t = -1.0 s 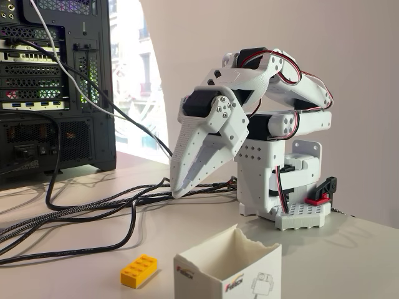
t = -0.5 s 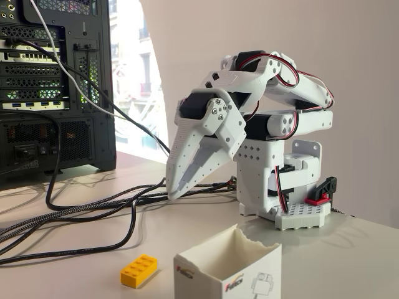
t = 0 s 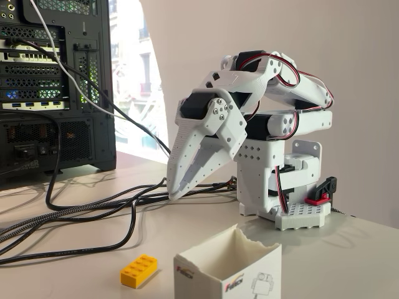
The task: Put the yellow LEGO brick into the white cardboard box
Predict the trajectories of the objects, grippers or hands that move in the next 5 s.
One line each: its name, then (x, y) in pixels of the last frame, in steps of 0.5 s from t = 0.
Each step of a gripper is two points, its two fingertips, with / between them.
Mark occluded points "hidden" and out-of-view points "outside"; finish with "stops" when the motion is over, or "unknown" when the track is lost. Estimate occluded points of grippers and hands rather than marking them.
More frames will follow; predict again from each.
gripper: (171, 192)/(171, 192) (175, 191)/(175, 191) (171, 169)/(171, 169) (158, 157)/(158, 157) (143, 180)/(143, 180) (156, 233)/(143, 229) (164, 261)/(123, 248) (162, 280)/(122, 266) (154, 280)/(129, 271) (151, 277)/(129, 270) (148, 278)/(126, 272)

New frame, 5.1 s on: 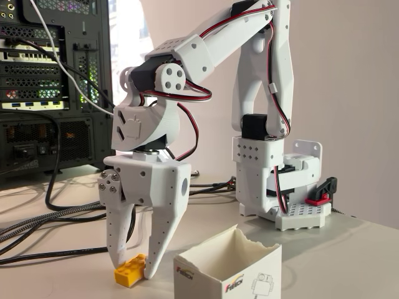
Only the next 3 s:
yellow LEGO brick: (133, 270) (135, 268) (145, 219) (201, 204) (219, 201) hidden hidden
gripper: (146, 279)/(123, 273) (143, 277)/(129, 273) (145, 223)/(126, 221) (216, 218)/(197, 214) (228, 212)/(206, 207) (227, 207)/(216, 204) (176, 192)/(176, 192)

